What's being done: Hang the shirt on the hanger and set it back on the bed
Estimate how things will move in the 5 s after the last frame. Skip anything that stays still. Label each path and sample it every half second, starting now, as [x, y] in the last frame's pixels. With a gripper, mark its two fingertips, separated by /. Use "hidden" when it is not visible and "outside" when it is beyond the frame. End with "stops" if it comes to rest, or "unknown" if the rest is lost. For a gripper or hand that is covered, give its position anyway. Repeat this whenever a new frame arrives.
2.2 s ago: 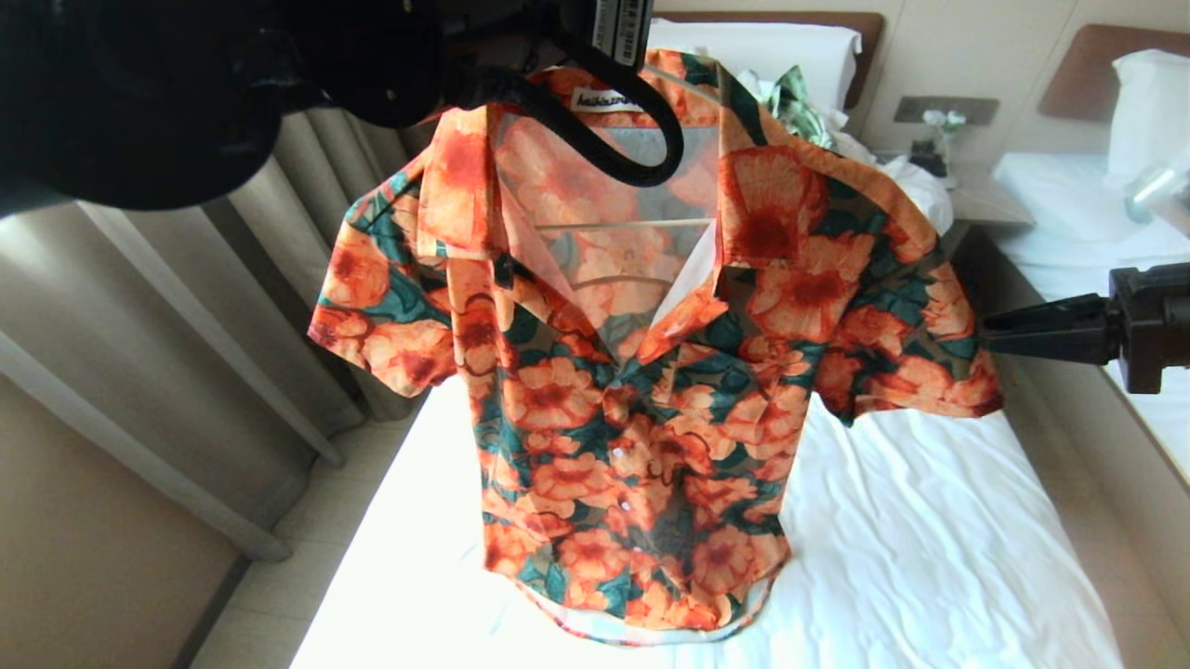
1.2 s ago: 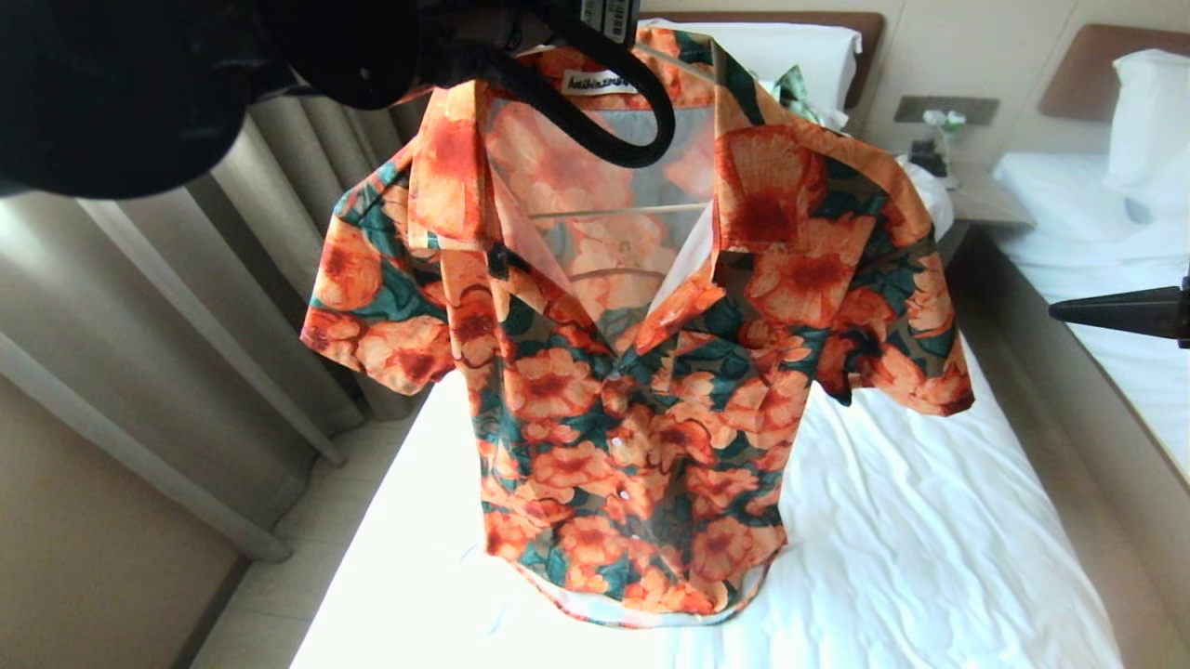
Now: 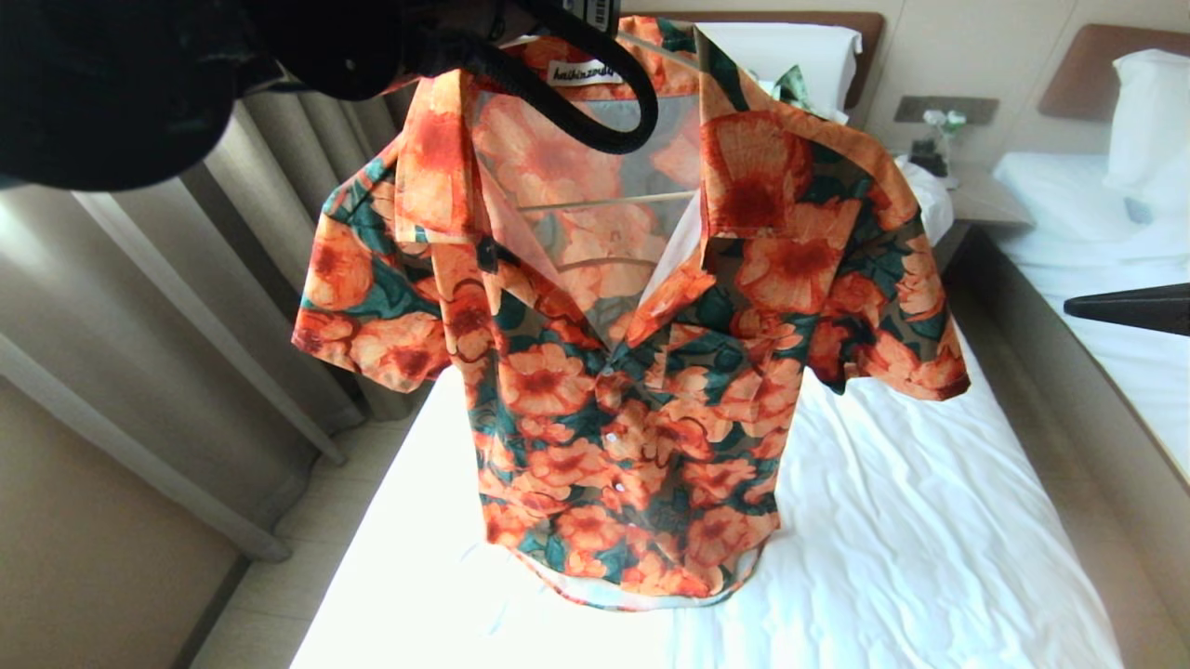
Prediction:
orange floral shirt: [623, 310] [626, 312] [630, 314] [633, 316] [634, 316] [634, 316] [641, 318] [647, 319] [658, 324] [655, 321] [640, 325]
thin white clothes hanger: [608, 132] [612, 134] [620, 140] [625, 142] [627, 141] [629, 141] [637, 144] [645, 153] [662, 187] [680, 182] [686, 182]
robot's left gripper: outside outside outside outside outside outside outside outside [601, 25]/[610, 27] stops
robot's right gripper: [1047, 308]/[1047, 307] [1055, 271]/[1055, 270] [959, 202]/[958, 202] [851, 202]/[851, 202] [822, 232]/[837, 223] [721, 190]/[756, 191] [673, 204]/[711, 203] [725, 192]/[726, 193] [888, 186]/[889, 186] [931, 204]/[932, 204] [904, 230]/[917, 231]

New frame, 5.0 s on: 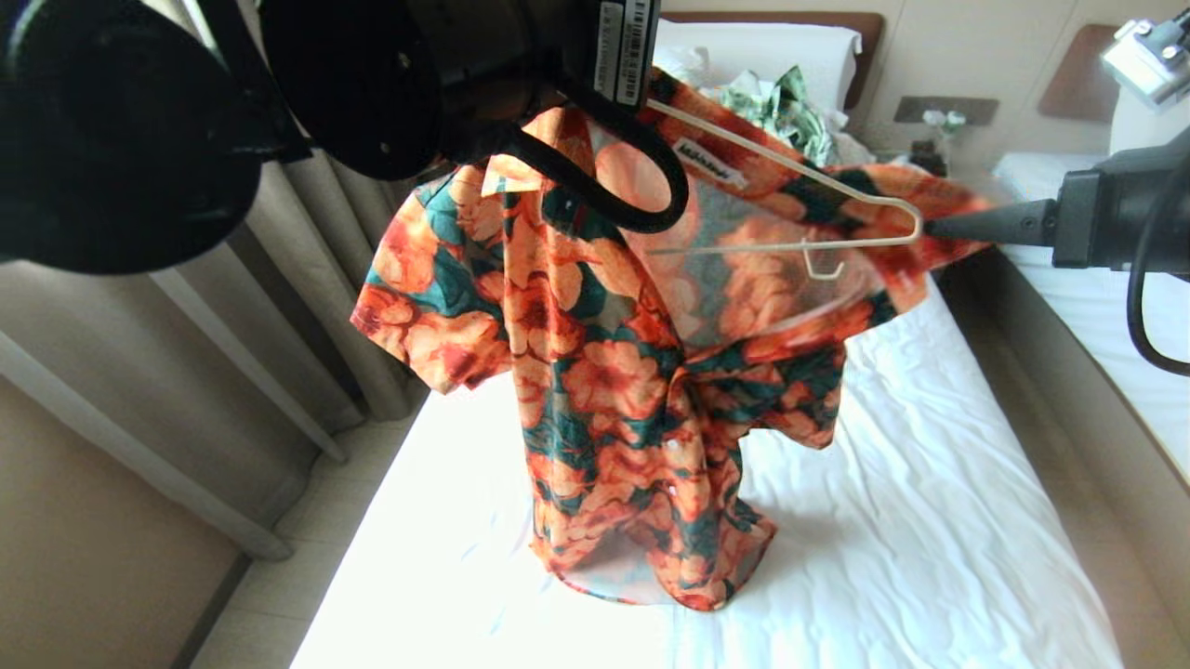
orange floral shirt: [640, 325] [636, 376] [632, 427] [640, 526] [640, 556] stops
thin white clothes hanger: [686, 182] [735, 243] [785, 303] [770, 367] [696, 452] [656, 519] [651, 536] [642, 548] stops
robot's left gripper: [601, 24]/[610, 26] [645, 77]/[654, 78] [709, 204]/[716, 205] [719, 290]/[725, 289] [659, 376]/[664, 377] [654, 451]/[658, 453] [644, 467]/[661, 472] [612, 485]/[657, 501] [564, 468]/[565, 468] [396, 375]/[398, 375] outside
robot's right gripper: [904, 230]/[917, 231] [949, 241]/[972, 246] [1072, 201]/[1072, 202] [1102, 156]/[1102, 157] [1106, 165]/[1106, 166] [1085, 179]/[1085, 179] [1072, 183]/[1072, 184] [1063, 191]/[1062, 192] [1027, 246]/[1027, 246] [1151, 289]/[1151, 289] outside

